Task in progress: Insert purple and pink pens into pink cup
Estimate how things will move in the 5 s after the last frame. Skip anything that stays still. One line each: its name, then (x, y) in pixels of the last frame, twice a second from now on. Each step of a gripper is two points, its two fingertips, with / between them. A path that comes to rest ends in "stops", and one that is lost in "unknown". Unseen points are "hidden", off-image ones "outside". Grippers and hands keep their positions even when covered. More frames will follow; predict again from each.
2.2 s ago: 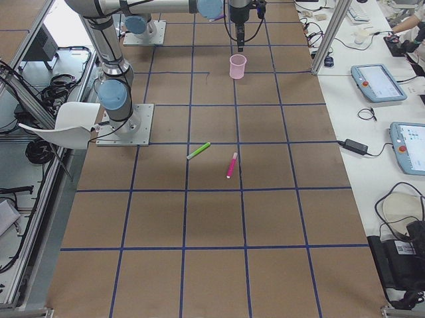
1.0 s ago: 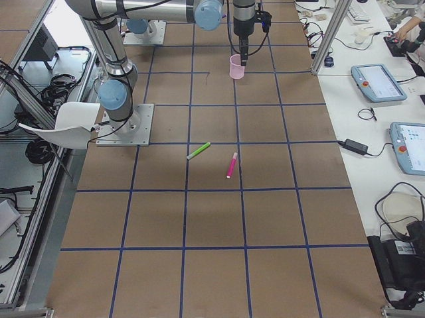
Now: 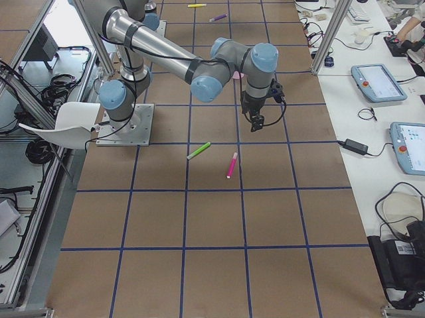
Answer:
pink pen: (232, 165) (232, 165) hidden hidden hidden hidden hidden hidden (240, 152) (244, 116) (245, 80)
robot's left gripper: outside outside/(228, 2) (224, 4)/(228, 10) (223, 10)/(227, 17) (222, 14)/(226, 19) (223, 16)/(225, 19) (225, 14)/(226, 15) outside outside stops
robot's right gripper: (245, 114)/(254, 131) (244, 132)/(258, 147) (234, 148)/(253, 155) (219, 159)/(238, 161) (220, 164)/(239, 166) (225, 168)/(242, 169) (230, 168)/(237, 169) (231, 168)/(235, 168) (237, 158)/(240, 159) (244, 120)/(248, 120) (244, 78)/(247, 78)

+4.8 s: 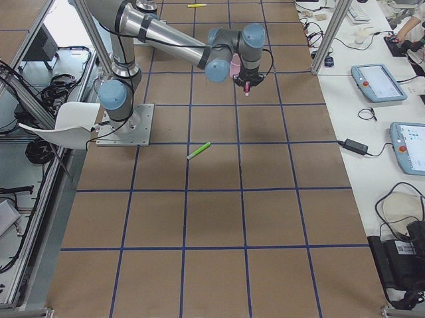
pink pen: (247, 86) (242, 70) (238, 56) (240, 60) (239, 63) (238, 65) stops
purple pen: hidden hidden hidden hidden hidden hidden hidden (253, 13) (249, 33) (246, 48) (243, 54)
robot's left gripper: outside outside outside outside outside outside (258, 9)/(258, 10) (255, 23)/(256, 24) (254, 34)/(256, 35) (254, 39)/(256, 40) (252, 43)/(253, 44)
robot's right gripper: (245, 92)/(248, 92) (242, 63)/(245, 62) (238, 59)/(241, 58) (242, 58)/(244, 57) (240, 59)/(248, 56) (242, 51)/(258, 45) (244, 53)/(264, 51) (238, 48)/(251, 55) (239, 37)/(241, 50) stops

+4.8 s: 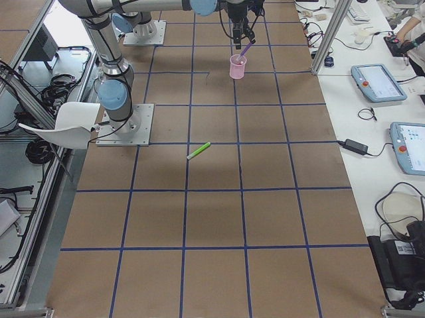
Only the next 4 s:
purple pen: (244, 52) (241, 58) (239, 62) stops
robot's left gripper: (252, 42)/(254, 43) (250, 45)/(252, 47) (247, 42)/(253, 48) (246, 31)/(252, 40) (240, 9)/(244, 17) outside/(231, 0) outside stops

